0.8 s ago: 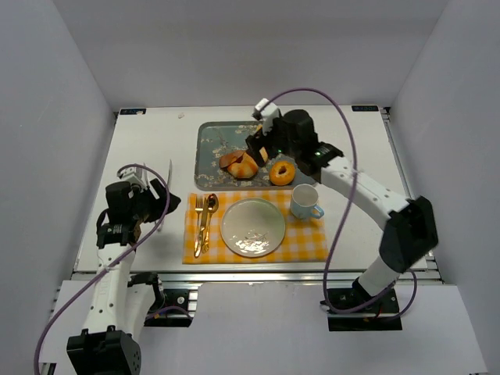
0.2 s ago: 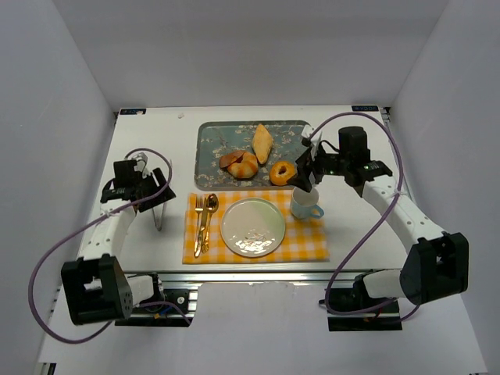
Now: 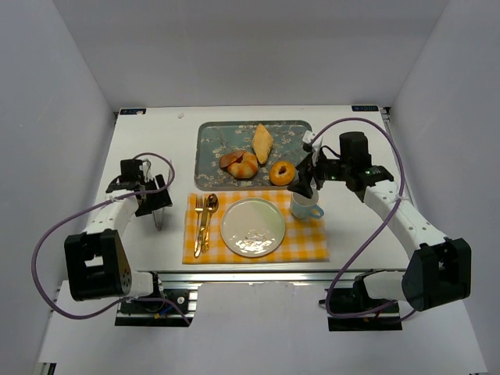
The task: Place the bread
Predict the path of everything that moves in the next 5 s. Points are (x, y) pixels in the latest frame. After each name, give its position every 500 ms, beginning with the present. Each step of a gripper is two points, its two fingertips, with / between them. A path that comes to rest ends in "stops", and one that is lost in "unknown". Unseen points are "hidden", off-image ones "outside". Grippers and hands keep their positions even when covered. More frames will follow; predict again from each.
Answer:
metal tongs: (159, 195) (159, 195) (160, 193) (197, 180) (222, 177) (226, 172) stops
robot's left gripper: (152, 211)/(170, 204) (149, 211)/(168, 207) (159, 203)/(159, 203) (192, 184)/(198, 183) (219, 183)/(228, 184) (219, 177)/(229, 178) (221, 174)/(231, 177) (220, 176)/(231, 179) (221, 175)/(233, 178) (224, 181)/(230, 183) (225, 182)/(230, 183)
robot's right gripper: (287, 187)/(296, 168) (288, 186)/(297, 168) (290, 185)/(300, 167) (291, 184)/(301, 167) (293, 186)/(303, 169) stops

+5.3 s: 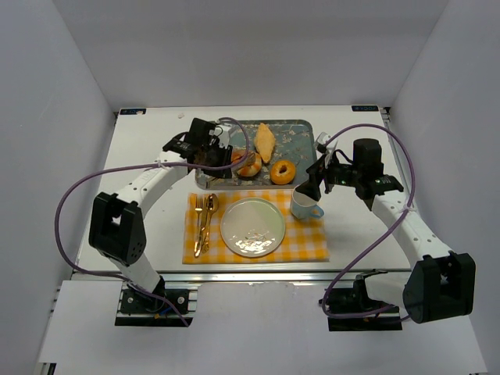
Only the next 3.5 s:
round bread roll: (247, 163) (250, 162) (253, 184) (255, 221) stops
metal tongs: (230, 168) (229, 169) (228, 194) (230, 229) (228, 224) (201, 195) (162, 188) (154, 202)
robot's left gripper: (226, 175)/(231, 176) (226, 171)/(230, 173) (219, 205)/(224, 206) (225, 235)/(231, 236) (220, 230)/(230, 231) (203, 203)/(206, 202) (158, 197)/(160, 197) (144, 209)/(160, 205)

